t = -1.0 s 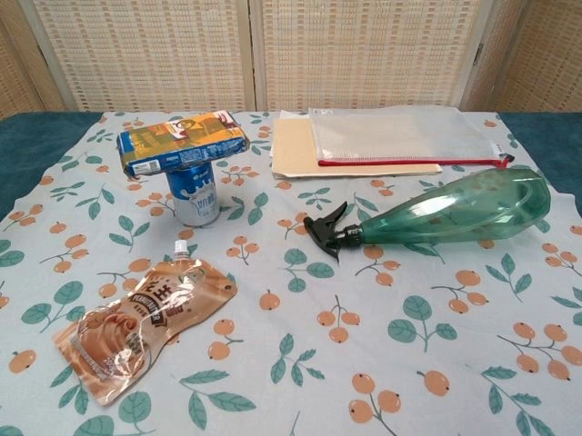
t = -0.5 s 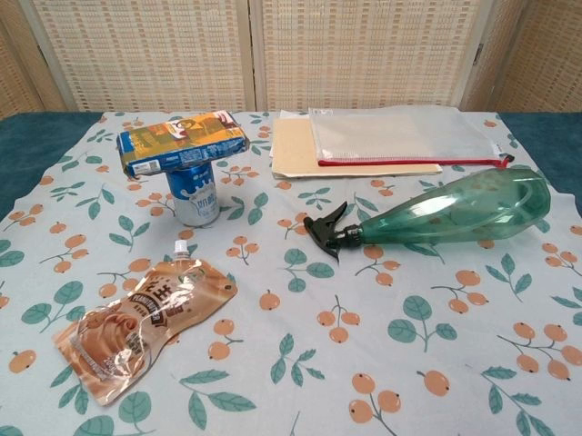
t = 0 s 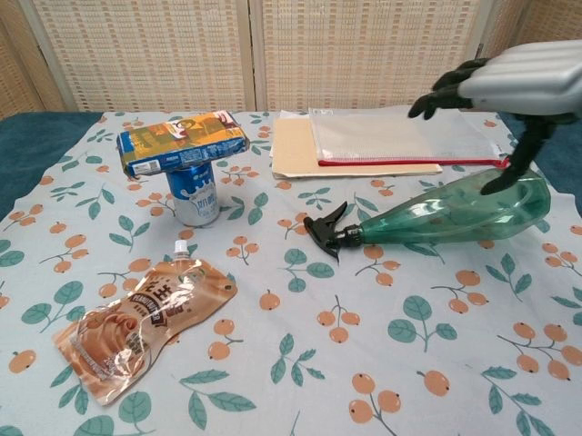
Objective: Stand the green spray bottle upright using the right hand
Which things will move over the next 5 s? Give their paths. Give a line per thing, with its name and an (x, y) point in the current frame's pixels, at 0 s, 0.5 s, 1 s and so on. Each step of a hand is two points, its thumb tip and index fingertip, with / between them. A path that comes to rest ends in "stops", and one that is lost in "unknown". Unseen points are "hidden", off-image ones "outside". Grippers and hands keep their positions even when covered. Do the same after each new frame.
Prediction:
green spray bottle: (447, 215) (447, 215) (447, 215) (447, 217) (441, 217) (412, 193) (366, 145) (375, 151) (379, 157) (384, 159) (375, 155)
right robot hand: (484, 191)/(411, 114) (412, 235)/(355, 182) (387, 247)/(358, 205) (383, 252)/(371, 218) (376, 245)/(373, 214) (356, 197)/(365, 170) (335, 100)/(366, 85) (361, 97)/(390, 88) (370, 110)/(397, 95) (380, 116)/(405, 100) (383, 150)/(394, 94)

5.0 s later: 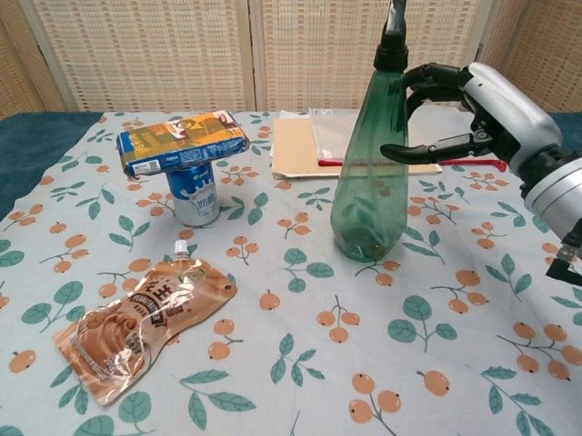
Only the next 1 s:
right robot hand: (383, 150)/(394, 94) (395, 170)/(398, 83) (434, 197)/(435, 95)

